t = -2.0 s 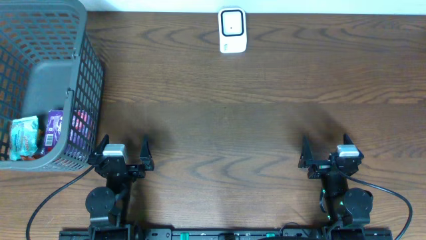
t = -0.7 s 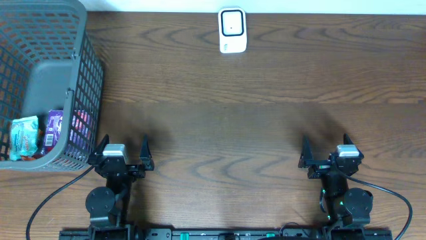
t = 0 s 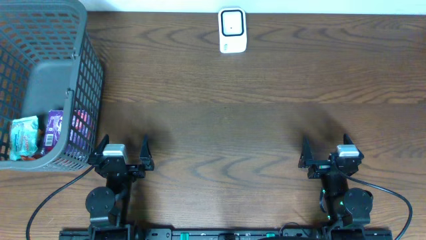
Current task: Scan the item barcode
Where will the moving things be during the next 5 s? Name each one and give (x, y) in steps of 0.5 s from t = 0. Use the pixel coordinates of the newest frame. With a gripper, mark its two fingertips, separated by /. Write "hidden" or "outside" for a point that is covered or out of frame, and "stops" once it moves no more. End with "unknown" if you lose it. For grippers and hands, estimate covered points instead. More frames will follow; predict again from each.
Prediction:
robot's left gripper: (109, 135)/(145, 136) (135, 136)/(163, 141) (135, 127)/(162, 144) (120, 120)/(153, 143) (98, 62)/(138, 82) (89, 7)/(132, 16) (8, 23)/(57, 8) outside/(14, 65) (10, 121)/(47, 101) (46, 135)/(77, 118) (62, 133)/(80, 123)

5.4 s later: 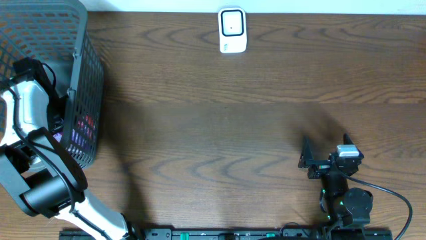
purple square packet: (70, 133) (32, 74) (122, 85) (196, 114) (198, 119) stops
teal wipes packet: hidden (25, 137) (25, 137) (25, 137) (25, 137) hidden (25, 137) (25, 137) hidden hidden (51, 118)
robot's left gripper: (70, 126)/(72, 125) (25, 68)/(26, 67) (76, 16)/(77, 15) (215, 56)/(219, 56) (182, 54)/(215, 55) (68, 53)/(104, 37) outside/(21, 64) (10, 129)/(40, 105) (19, 146)/(47, 128) (24, 141)/(28, 139) (19, 125)/(20, 125)

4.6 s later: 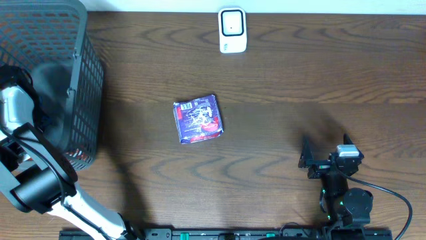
teal wipes packet: hidden (51, 118) (56, 116) (56, 116) (56, 116) (56, 116) (55, 112) (43, 45) (167, 64) (221, 92) (238, 107)
robot's left gripper: (25, 140)/(26, 139) (10, 105)/(11, 105) (8, 57)/(39, 42) (15, 85)/(53, 73) (32, 107)/(65, 95) (49, 116)/(75, 108) (55, 110)/(58, 109) (9, 28)/(12, 25) (188, 61)/(191, 61) (229, 88)/(234, 88) (208, 75)/(228, 75)

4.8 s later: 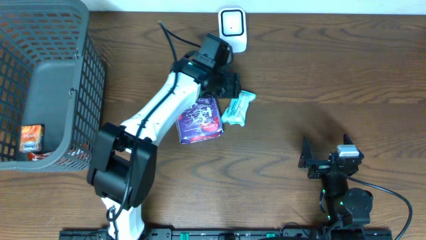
small orange pack: (31, 138) (31, 138) (31, 138) (31, 138) (31, 138) (31, 138) hidden hidden (27, 76) (116, 29) (231, 121)
robot's left gripper: (220, 87)/(239, 88) (134, 24)/(158, 20) (5, 69)/(28, 50) (15, 114)/(37, 97) (15, 136)/(36, 122) (20, 133)/(42, 122) (29, 138)/(48, 129) (42, 130)/(44, 129) (33, 72)/(34, 71) (89, 12)/(90, 12) (225, 65)/(226, 65)

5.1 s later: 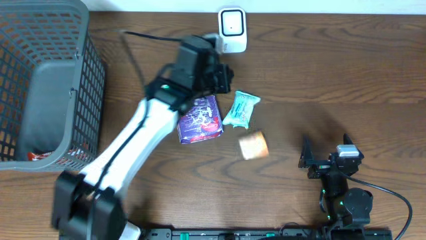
small orange pack: (253, 145) (260, 153) (264, 157) stops
red snack bar: (52, 157) (52, 157) (52, 157) (52, 157) (52, 157) (52, 157) (52, 157) hidden hidden (23, 81) (118, 84)
robot's left gripper: (228, 72)/(231, 72) (199, 56)/(217, 55) (83, 40)/(110, 34) (19, 68)/(47, 50) (12, 122)/(37, 101) (37, 148)/(56, 123) (52, 160)/(66, 133) (63, 162)/(71, 142) (61, 146)/(62, 145) (6, 73)/(6, 72) (158, 56)/(159, 56)

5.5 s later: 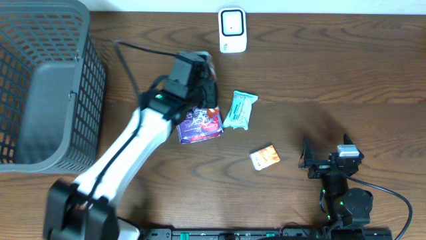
red snack bar: (212, 87) (237, 89) (230, 85) stops
robot's left gripper: (207, 87)/(216, 88) (205, 83)/(230, 85) (164, 82)/(195, 80) (123, 103)/(153, 94) (121, 117)/(152, 108) stops
robot's right gripper: (305, 137)/(342, 135) (305, 137)/(342, 135) (305, 137)/(342, 135) (305, 137)/(342, 135) (305, 137)/(342, 135) (305, 137)/(342, 135) (297, 138)/(331, 132) (278, 152)/(293, 143) (277, 162)/(291, 150) (276, 148)/(299, 146) (223, 142)/(244, 138)

